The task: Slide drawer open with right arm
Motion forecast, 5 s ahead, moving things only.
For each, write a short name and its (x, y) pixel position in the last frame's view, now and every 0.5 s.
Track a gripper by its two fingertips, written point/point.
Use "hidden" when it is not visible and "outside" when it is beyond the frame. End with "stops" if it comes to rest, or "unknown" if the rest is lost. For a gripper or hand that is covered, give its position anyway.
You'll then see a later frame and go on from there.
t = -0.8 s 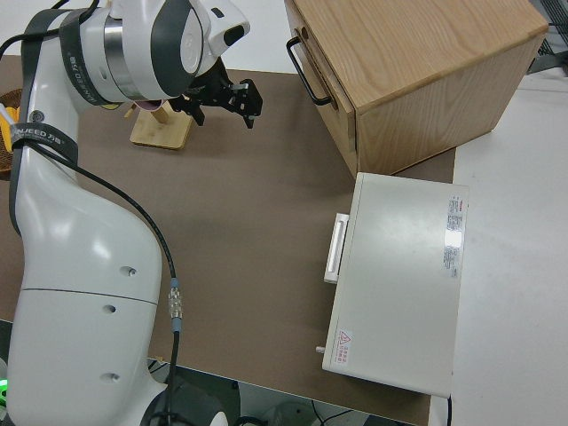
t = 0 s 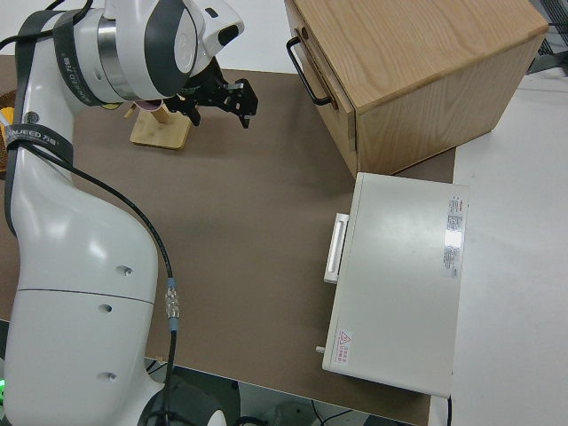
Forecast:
wooden drawer with black handle: (374, 55) (374, 55) (374, 55) (374, 55) (374, 55) (374, 55) (374, 55) (374, 55) (374, 55) (365, 59) (342, 70)
black robot gripper: (246, 126)/(197, 123) (240, 117)/(197, 125) (233, 108)/(197, 127) (234, 93)/(211, 121) (240, 75)/(234, 110) (255, 60)/(258, 99) (281, 49)/(284, 89) (300, 44)/(303, 79) (305, 51)/(308, 70) (296, 59)/(299, 68) (267, 70)/(270, 79)

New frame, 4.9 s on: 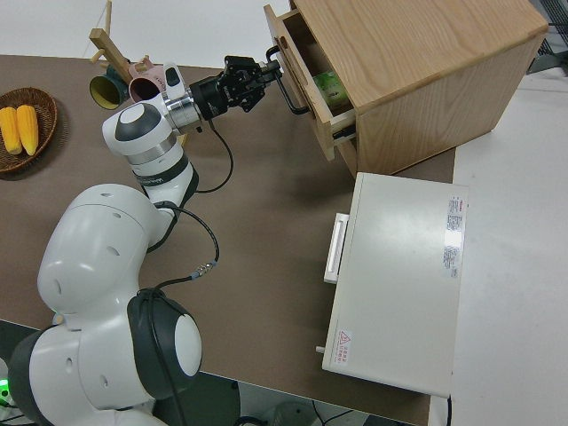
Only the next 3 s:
wooden drawer with black handle: (352, 65) (312, 83) (277, 100) (270, 104) stops
small green box: (331, 90) (289, 108) (252, 124) (246, 128) stops
black robot gripper: (278, 65)/(280, 74) (236, 83)/(240, 92) (200, 99)/(203, 109) (194, 93)/(198, 118) (184, 95)/(185, 124) (170, 104)/(165, 129) (157, 114)/(145, 134)

